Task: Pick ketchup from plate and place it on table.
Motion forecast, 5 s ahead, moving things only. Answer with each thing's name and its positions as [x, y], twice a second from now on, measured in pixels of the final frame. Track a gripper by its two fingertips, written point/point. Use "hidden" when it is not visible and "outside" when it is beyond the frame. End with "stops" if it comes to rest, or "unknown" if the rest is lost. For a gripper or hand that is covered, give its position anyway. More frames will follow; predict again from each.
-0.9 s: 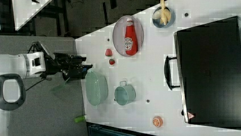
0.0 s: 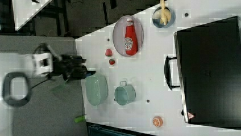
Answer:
red ketchup bottle: [130, 38] [130, 38] [130, 38] [131, 37] [130, 37] [129, 37] [127, 39] [122, 46] [117, 53] [119, 60] [130, 65]
black robot gripper: [96, 72]/[86, 60] [119, 63]/[112, 60] [128, 55]/[123, 54] [133, 46]/[128, 45] [136, 42]/[130, 41] [136, 41]/[130, 40] [135, 43]/[129, 42] [131, 51]/[125, 51] [127, 59]/[121, 59] [127, 65]/[121, 65] [133, 66]/[127, 67]

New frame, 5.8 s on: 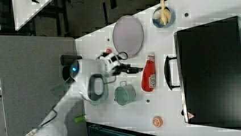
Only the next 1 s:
black robot gripper: [143, 69]/[137, 71] [114, 60]/[105, 55] [96, 55]/[86, 45]

